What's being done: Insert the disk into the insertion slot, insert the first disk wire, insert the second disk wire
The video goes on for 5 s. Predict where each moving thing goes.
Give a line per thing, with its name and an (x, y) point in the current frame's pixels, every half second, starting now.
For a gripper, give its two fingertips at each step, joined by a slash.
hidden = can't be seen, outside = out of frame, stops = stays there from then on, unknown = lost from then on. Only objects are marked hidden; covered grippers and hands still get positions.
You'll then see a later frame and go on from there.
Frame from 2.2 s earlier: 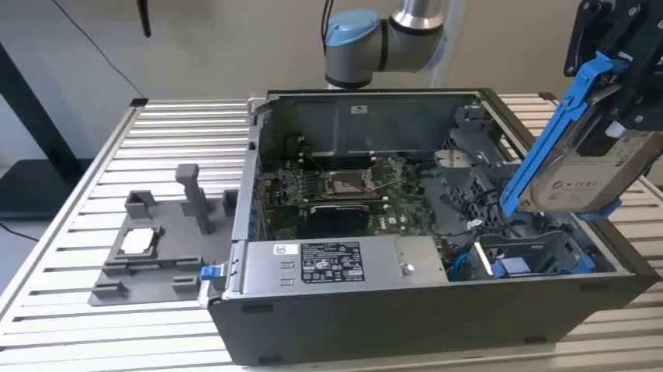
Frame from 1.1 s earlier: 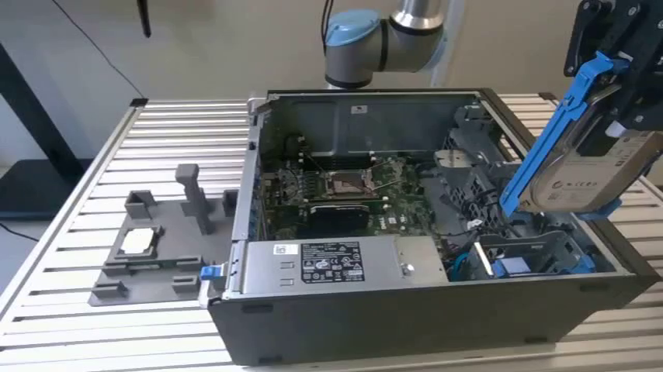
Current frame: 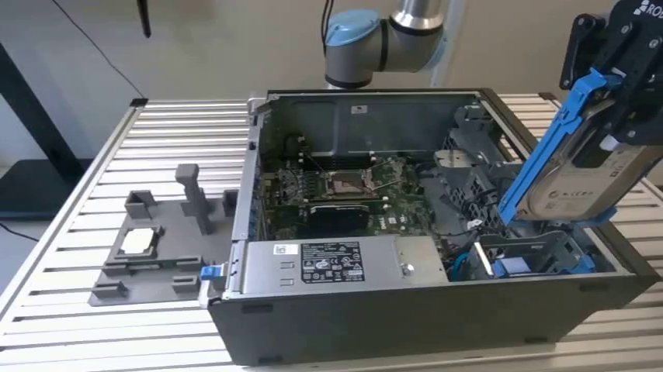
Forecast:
hard disk in blue caddy: (592, 156) (586, 166) (581, 176) (578, 182) (575, 188) (571, 193) (565, 200) (560, 204) (556, 205) (552, 209) (548, 214)
gripper: (566, 149)/(582, 165) (562, 157)/(577, 173) (558, 164)/(573, 181) (556, 171)/(571, 187) (554, 175)/(569, 192) (550, 182)/(564, 199) (547, 188)/(560, 205) (543, 190)/(556, 207) (538, 190)/(550, 207) (534, 195)/(546, 211) (530, 200)/(542, 216)

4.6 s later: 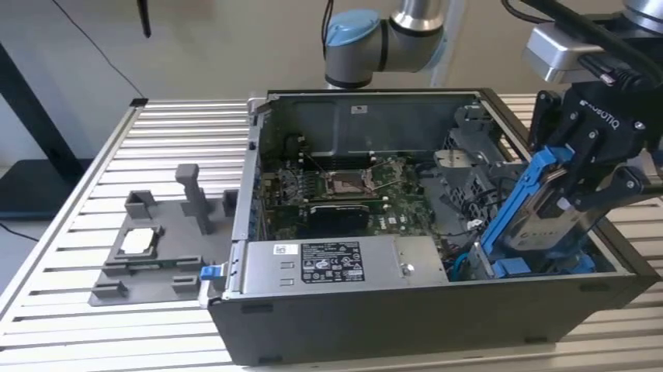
hard disk in blue caddy: (551, 210) (547, 216) (542, 221) (538, 226) (533, 236) (528, 245) (525, 251) (522, 257) (519, 263) stops
gripper: (533, 195)/(546, 212) (529, 201)/(541, 218) (524, 207)/(535, 223) (520, 211)/(531, 227) (519, 211)/(531, 227) (518, 208)/(533, 230) (518, 207)/(533, 229) (520, 206)/(535, 228) (525, 203)/(541, 225) (528, 199)/(543, 221) (528, 193)/(544, 214)

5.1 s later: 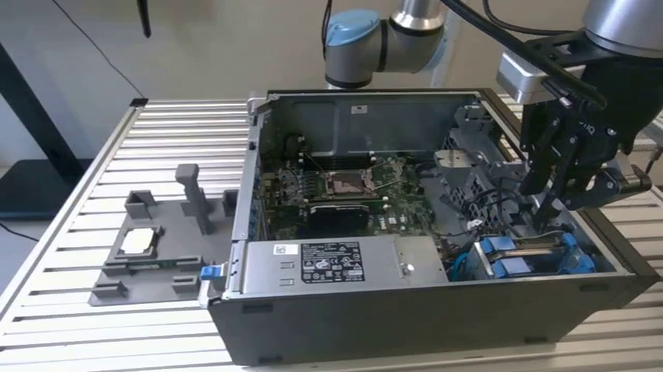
gripper: (528, 191)/(544, 212) (529, 189)/(545, 210) (531, 189)/(547, 210) (539, 188)/(556, 209) (545, 187)/(562, 207) (549, 186)/(566, 206) (548, 187)/(565, 207) (548, 187)/(566, 207) (552, 192)/(561, 203) stops

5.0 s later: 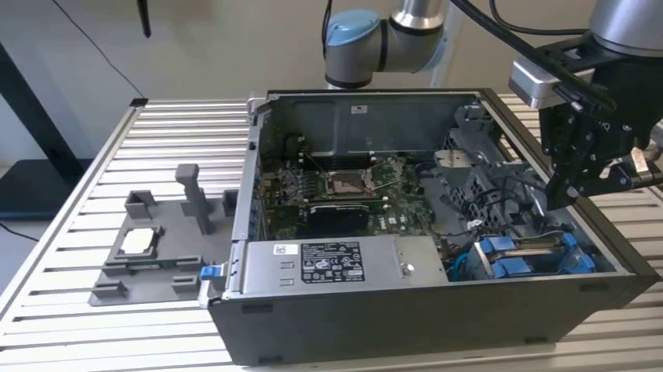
gripper: (554, 194)/(559, 200) (554, 196)/(559, 202) (556, 199)/(561, 205) (554, 201)/(559, 207) (553, 204)/(558, 210) (552, 207)/(557, 213) (550, 210)/(555, 216) (550, 213)/(555, 220) (550, 216)/(554, 222) stops

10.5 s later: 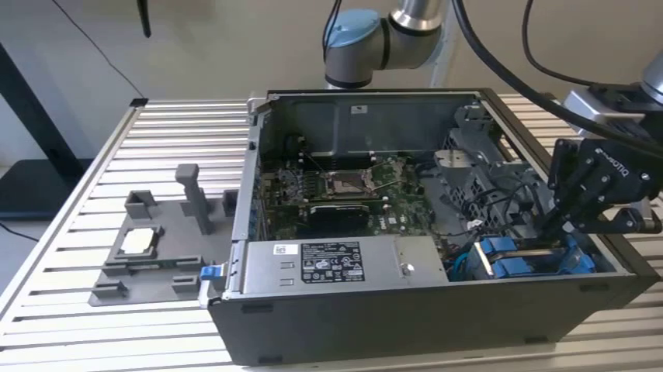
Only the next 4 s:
gripper: (545, 228)/(549, 234) (544, 231)/(548, 237) (543, 231)/(547, 238) (542, 229)/(549, 240) (544, 222)/(555, 238) (547, 218)/(558, 234) (547, 218)/(558, 233) (551, 218)/(562, 233) (556, 213)/(567, 228)

